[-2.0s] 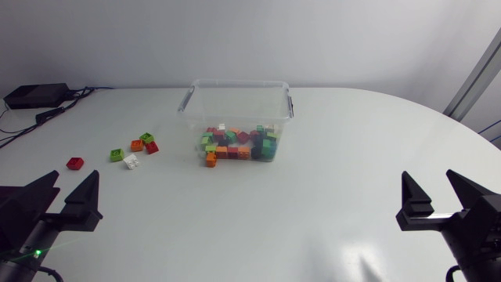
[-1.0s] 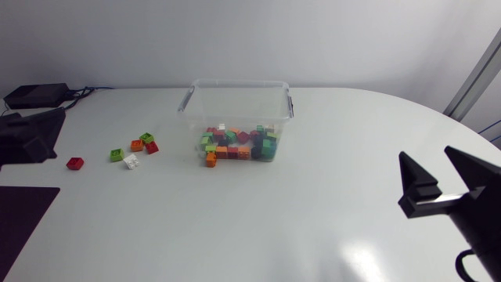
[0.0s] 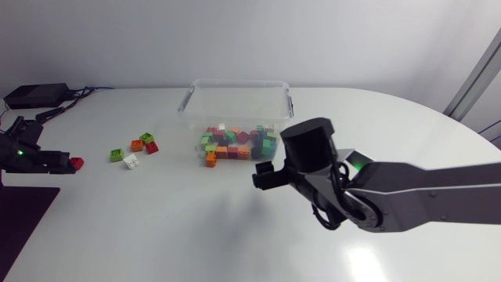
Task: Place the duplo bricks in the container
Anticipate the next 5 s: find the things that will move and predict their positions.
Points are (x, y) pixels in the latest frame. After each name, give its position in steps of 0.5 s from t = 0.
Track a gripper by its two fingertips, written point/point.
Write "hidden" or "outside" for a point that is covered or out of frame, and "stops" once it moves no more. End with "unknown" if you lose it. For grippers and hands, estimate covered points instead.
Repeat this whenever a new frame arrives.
orange duplo brick: (211, 160) hidden hidden hidden (211, 160) (211, 160) hidden hidden hidden (234, 67) (251, 67)
robot's left gripper: (52, 173)/(80, 173) (60, 173)/(84, 176) (67, 171)/(90, 174) (73, 170)/(96, 174) (76, 168)/(99, 173) (77, 167)/(99, 172) (77, 167)/(99, 171) (68, 157)/(91, 162) (68, 158)/(90, 163) (80, 163)/(93, 165) (63, 137)/(75, 140)
robot's right gripper: (264, 167)/(297, 160) (234, 172)/(265, 165) (207, 172)/(236, 167) (192, 171)/(219, 169) (199, 162)/(223, 163) (207, 162)/(221, 163) (211, 164)/(217, 165) (203, 169)/(210, 169) (190, 131)/(199, 131) (230, 70)/(240, 73) (252, 61)/(261, 65)

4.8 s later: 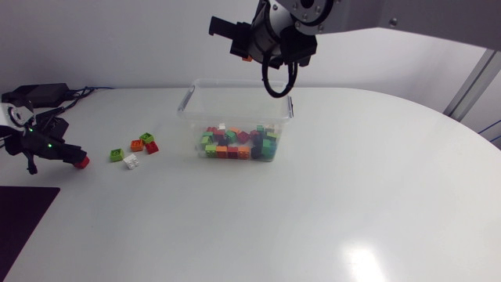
orange duplo brick: (249, 54) (254, 85) (235, 144) stops
red duplo brick: (81, 162) (81, 162) (81, 162) (81, 162) (84, 161) (87, 161) (79, 136) (94, 96) (144, 90) (179, 88) (214, 87)
robot's left gripper: (77, 160)/(88, 162) (59, 119)/(72, 123) (58, 149)/(77, 152) (70, 160)/(90, 163) (78, 163)/(92, 165) (85, 163)/(94, 165) (74, 149)/(83, 151) (91, 97)/(102, 100) (144, 84)/(155, 86) (183, 79)/(194, 82) (208, 92)/(218, 95)
robot's right gripper: (245, 58)/(254, 61) (251, 89)/(259, 91) (240, 102)/(266, 108) (260, 56)/(298, 67) (320, 49)/(364, 60) (390, 64)/(437, 77) (433, 78)/(479, 91) (456, 131)/outside (429, 142)/(482, 146) (403, 160)/(453, 161) (393, 172)/(441, 171)

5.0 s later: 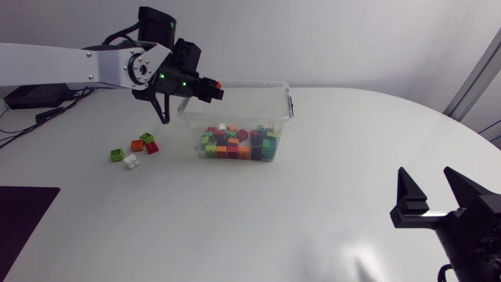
orange duplo brick: (233, 143) (233, 143) (233, 143) (233, 143) (233, 143) (233, 143) (233, 143) (233, 143) (233, 143) (236, 143) (245, 143)
red duplo brick: (214, 87) (214, 132) (214, 141) stops
white duplo brick: (132, 161) (132, 161) (132, 161) (132, 161) (132, 161) hidden (132, 161) (153, 105) hidden (225, 132) (235, 143)
robot's left gripper: (208, 92)/(218, 95) (186, 94)/(211, 104) (105, 77)/(132, 93) (114, 123)/(133, 139) (123, 151)/(138, 165) (130, 163)/(139, 172) (130, 168)/(134, 172) (140, 115)/(145, 120) (192, 78)/(199, 81) (209, 92)/(223, 98) (140, 60)/(163, 74)

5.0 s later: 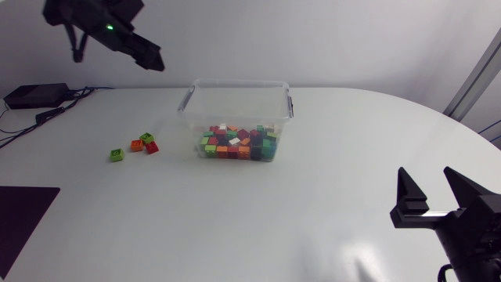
lime green duplo brick: (117, 155) (117, 155) (117, 155) (117, 155) (117, 155) (142, 128) (167, 101) (201, 75) (222, 107) (215, 128) (212, 126)
robot's left gripper: (140, 60)/(163, 74) (93, 97)/(105, 118) (106, 126)/(108, 148) (117, 140)/(115, 161) (120, 145)/(118, 164) (117, 154)/(116, 161) (144, 93)/(146, 101) (199, 74)/(205, 79) (222, 80)/(233, 86) (143, 41)/(170, 56) (110, 87)/(130, 107)

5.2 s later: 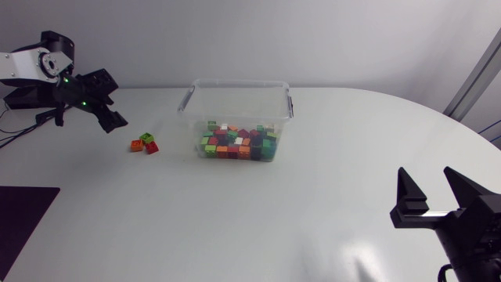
orange duplo brick: (137, 146) (137, 146) (137, 146) (136, 148) (127, 138) (176, 87) (218, 66) (223, 78) (223, 139) stops
robot's left gripper: (115, 105)/(130, 126) (125, 124)/(128, 145) (133, 132)/(134, 152) (141, 143)/(141, 159) (133, 151)/(132, 158) (188, 85)/(192, 93) (217, 67)/(225, 71) (222, 78)/(241, 87) (148, 38)/(177, 50) (131, 104)/(149, 120) (144, 125)/(155, 143)

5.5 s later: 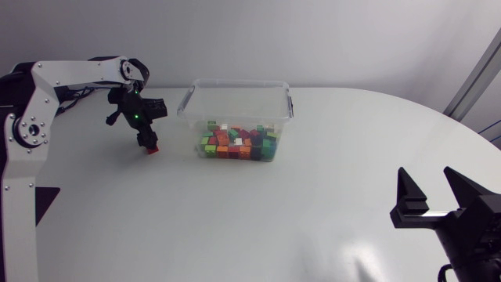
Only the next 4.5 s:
red duplo brick: (152, 147) (166, 111) (180, 76) (201, 51) (225, 84) (232, 127) stops
lime green duplo brick: hidden hidden hidden (146, 139) (146, 139) (146, 139) (146, 139) (122, 146) (85, 158) (85, 158)
robot's left gripper: (150, 138)/(155, 151) (150, 145)/(153, 155) (157, 121)/(159, 128) (199, 56)/(206, 61) (217, 79)/(233, 92) (133, 61)/(155, 77) (131, 110)/(148, 125) (141, 134)/(151, 141) (118, 92)/(123, 94) (81, 138)/(86, 140)

